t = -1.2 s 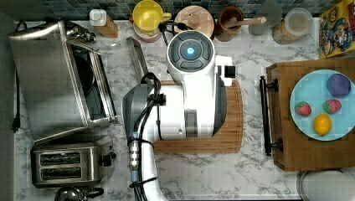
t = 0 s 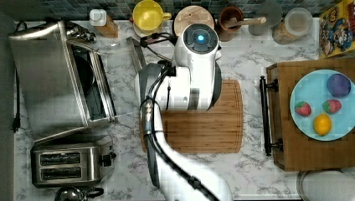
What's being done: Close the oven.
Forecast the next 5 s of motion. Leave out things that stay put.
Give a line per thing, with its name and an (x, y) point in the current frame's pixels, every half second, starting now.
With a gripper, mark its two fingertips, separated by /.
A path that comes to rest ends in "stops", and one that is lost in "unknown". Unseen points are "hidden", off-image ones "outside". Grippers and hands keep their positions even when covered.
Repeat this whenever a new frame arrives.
gripper: (182, 78)/(177, 77) (166, 82)/(162, 82) (164, 73)/(160, 73) (166, 65)/(162, 65) (160, 65)/(156, 65) (157, 66)/(153, 66) (155, 71)/(151, 71) (151, 79)/(147, 79) (150, 78)/(146, 78) (150, 77)/(146, 77) (144, 74)/(140, 75)

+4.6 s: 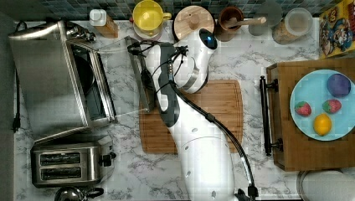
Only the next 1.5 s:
glass toaster oven door: (124, 78) (119, 78) (107, 80) (95, 81)
gripper: (149, 77)/(146, 77) (142, 74)/(137, 75) (123, 76)/(118, 77) (100, 81)/(95, 83)

